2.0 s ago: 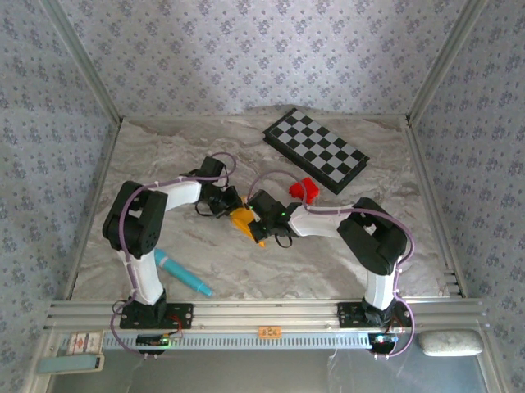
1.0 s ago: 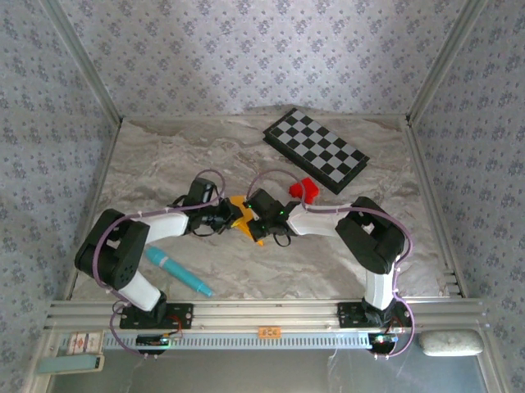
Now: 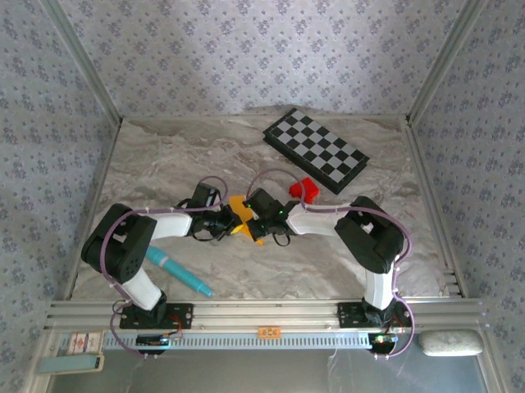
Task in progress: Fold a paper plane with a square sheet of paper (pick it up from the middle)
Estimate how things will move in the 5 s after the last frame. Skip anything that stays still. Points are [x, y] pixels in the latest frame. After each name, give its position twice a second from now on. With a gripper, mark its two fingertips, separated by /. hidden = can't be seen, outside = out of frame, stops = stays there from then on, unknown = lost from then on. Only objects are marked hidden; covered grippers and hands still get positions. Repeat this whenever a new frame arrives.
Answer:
robot's right gripper: [255, 226]/[256, 226] [255, 226]/[256, 226] [254, 224]/[258, 222] [253, 224]/[255, 224] [250, 235]/[251, 235] [252, 236]/[252, 236] [253, 236]/[253, 236] [256, 238]/[256, 237] [259, 241]/[260, 241] [262, 244]/[263, 244] [260, 235]/[260, 235]

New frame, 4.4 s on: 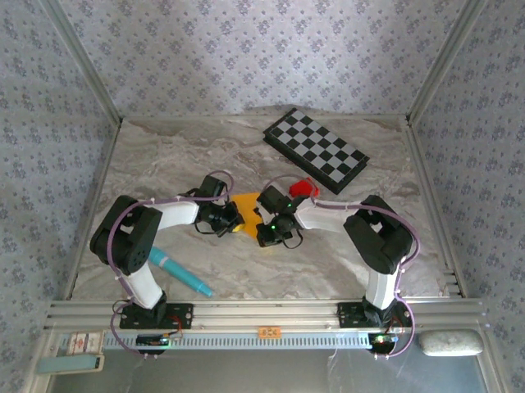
robot's left gripper: [242, 226]/[242, 226] [242, 226]/[242, 226] [243, 226]/[243, 226] [243, 220]/[243, 220] [250, 226]/[250, 226] [249, 230]/[249, 230] [231, 219]/[231, 219] [236, 211]/[236, 211] [239, 222]/[239, 222] stops
robot's right gripper: [262, 244]/[263, 244] [263, 239]/[263, 239] [257, 236]/[258, 236] [258, 236]/[258, 236] [258, 236]/[258, 236] [259, 237]/[259, 237] [259, 237]/[259, 237] [259, 237]/[259, 237] [259, 235]/[259, 235] [249, 226]/[249, 226] [256, 235]/[256, 235]

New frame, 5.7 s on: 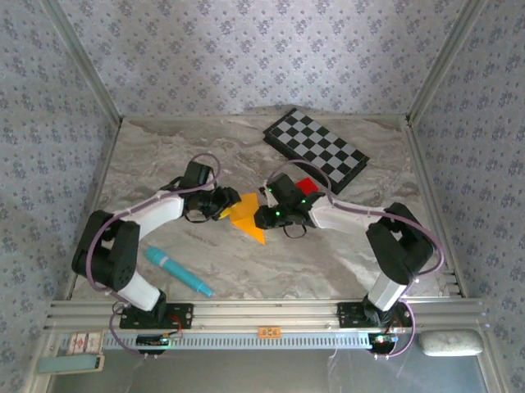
orange folded paper: [249, 214] [248, 214] [248, 214] [248, 214] [249, 213] [250, 212] [242, 208] [241, 209] [240, 209] [240, 209] [237, 212]
robot's left gripper: [230, 211]/[239, 203] [223, 222]/[230, 213] [231, 223]/[236, 217] [235, 221]/[239, 216] [239, 220]/[242, 217] [240, 215]/[241, 214] [235, 210]/[235, 209] [235, 212]/[235, 211] [235, 212]/[235, 211] [235, 212]/[235, 211] [221, 206]/[224, 200]
robot's right gripper: [257, 222]/[262, 221] [254, 222]/[258, 221] [257, 224]/[260, 224] [258, 224]/[261, 223] [259, 223]/[261, 223] [257, 220]/[265, 219] [254, 218]/[267, 209] [245, 225]/[254, 214] [248, 226]/[253, 219] [249, 225]/[252, 220] [253, 222]/[254, 222]

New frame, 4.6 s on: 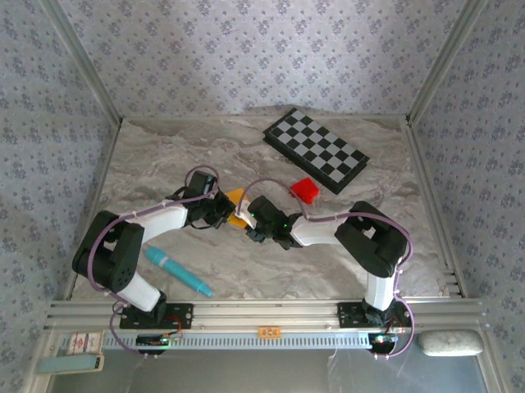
robot's left gripper: [235, 212]/[235, 211] [219, 209]/[223, 203] [227, 221]/[229, 217] [237, 220]/[238, 218] [238, 222]/[239, 220] stops
robot's right gripper: [249, 224]/[251, 221] [255, 221]/[255, 221] [257, 222]/[257, 222] [257, 223]/[257, 222] [254, 226]/[258, 221] [254, 227]/[259, 221] [251, 225]/[256, 218] [254, 226]/[259, 219] [258, 223]/[262, 217] [259, 222]/[259, 222] [258, 224]/[258, 224]

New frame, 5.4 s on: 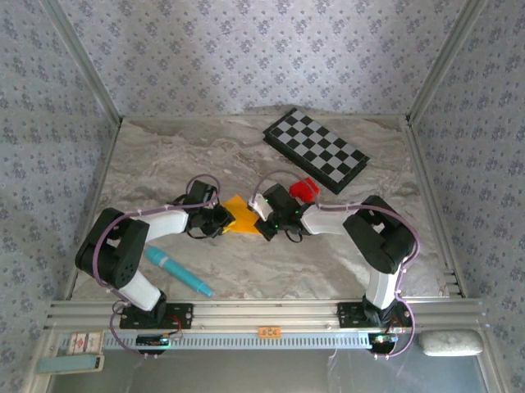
robot's left gripper: [230, 226]/[233, 223] [231, 224]/[234, 221] [236, 220]/[241, 214] [236, 219]/[242, 212] [238, 218]/[242, 213] [241, 222]/[244, 219] [245, 219]/[249, 216] [245, 222]/[248, 220] stops

